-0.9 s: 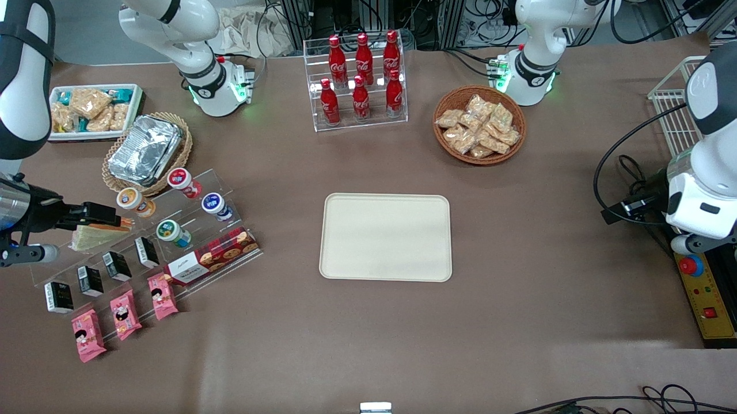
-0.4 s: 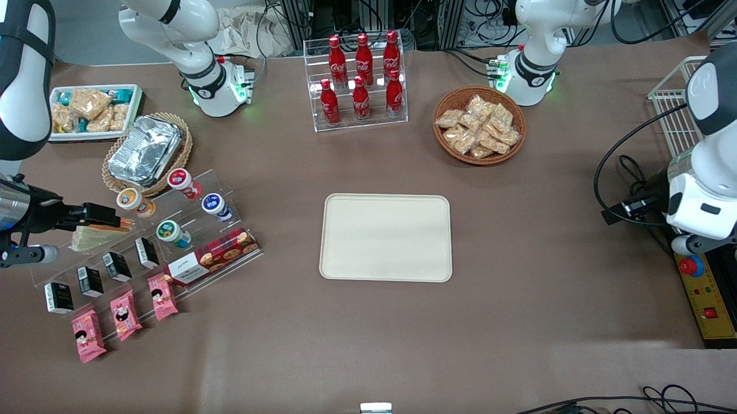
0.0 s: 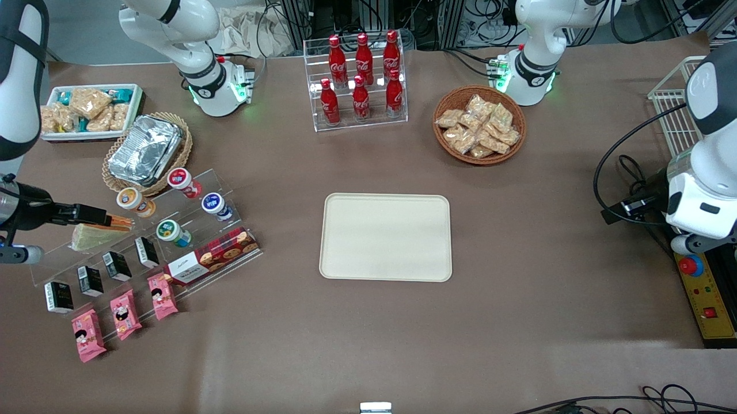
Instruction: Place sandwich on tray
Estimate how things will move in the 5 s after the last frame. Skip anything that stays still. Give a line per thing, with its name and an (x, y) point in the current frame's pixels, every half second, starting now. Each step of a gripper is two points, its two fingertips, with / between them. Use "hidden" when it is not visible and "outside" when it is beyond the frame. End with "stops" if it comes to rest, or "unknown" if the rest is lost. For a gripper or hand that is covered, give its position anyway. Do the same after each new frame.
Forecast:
wrapped triangular sandwich: (98, 228) (98, 228) (98, 228) (98, 228) (98, 228) (98, 228) (98, 228) (98, 228) (98, 228) (93, 236) (80, 242)
gripper: (70, 221)/(109, 222) (36, 197)/(76, 208) (27, 190)/(64, 207) (23, 186)/(53, 208) (47, 197)/(69, 219) (59, 204)/(79, 228) (73, 212)/(92, 236) (82, 212)/(100, 235) (89, 223)/(103, 241) (86, 232)/(95, 243) (61, 239)/(71, 251)

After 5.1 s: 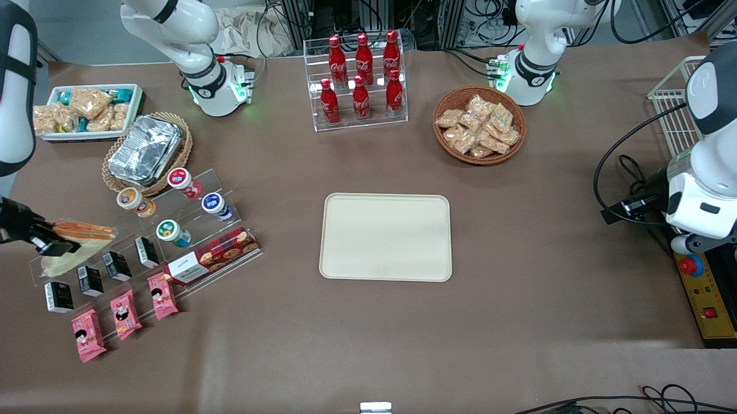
wrapped triangular sandwich: (76, 244) (145, 245) (209, 251) (262, 269) (315, 268) (356, 252) (371, 249) (371, 257) stops
gripper: (67, 238)/(78, 249) (136, 237)/(148, 244) (199, 238)/(214, 234) (248, 257)/(260, 247) (294, 264)/(300, 254) (349, 246)/(351, 235) (366, 245)/(367, 234) (364, 259)/(366, 248) (366, 266)/(371, 239) (328, 276)/(350, 249) (246, 279)/(281, 259)

